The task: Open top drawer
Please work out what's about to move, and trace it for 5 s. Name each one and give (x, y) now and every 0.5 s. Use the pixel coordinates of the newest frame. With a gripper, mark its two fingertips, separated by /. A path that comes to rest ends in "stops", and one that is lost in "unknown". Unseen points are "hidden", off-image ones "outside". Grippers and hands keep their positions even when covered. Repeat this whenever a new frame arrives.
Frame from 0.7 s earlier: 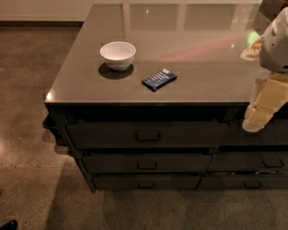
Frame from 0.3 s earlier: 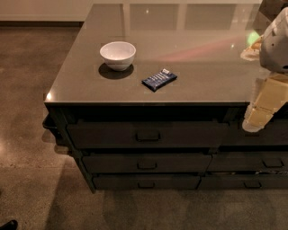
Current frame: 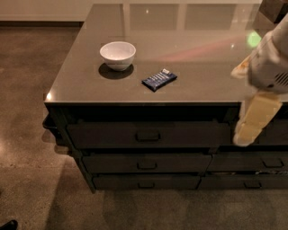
robot gripper: (232, 74)/(240, 143) (207, 112)/(218, 175) (198, 126)/(209, 186) (195, 124)/(202, 183) (189, 119)/(191, 174) (189, 116)/(190, 171) (182, 117)/(182, 169) (172, 118)/(172, 167) (163, 117)/(163, 164) (158, 116)/(159, 162) (159, 120)/(163, 166)

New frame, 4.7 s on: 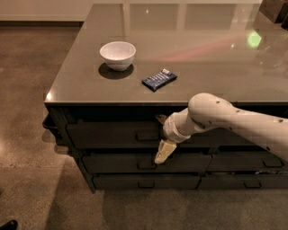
dark gray drawer with metal handle: (148, 132) (148, 136) (148, 139) (148, 142) (148, 141) (149, 144) (149, 154) (150, 157) (150, 160) stops
robot gripper: (156, 116)/(158, 162) (160, 122)/(166, 169) (165, 128)/(175, 176) (168, 132)/(181, 180) (167, 131)/(180, 181) (167, 134)/(182, 186) (170, 146)/(189, 196) (173, 153)/(194, 207) (177, 161)/(198, 218) (179, 166)/(201, 225) (176, 170)/(200, 228)

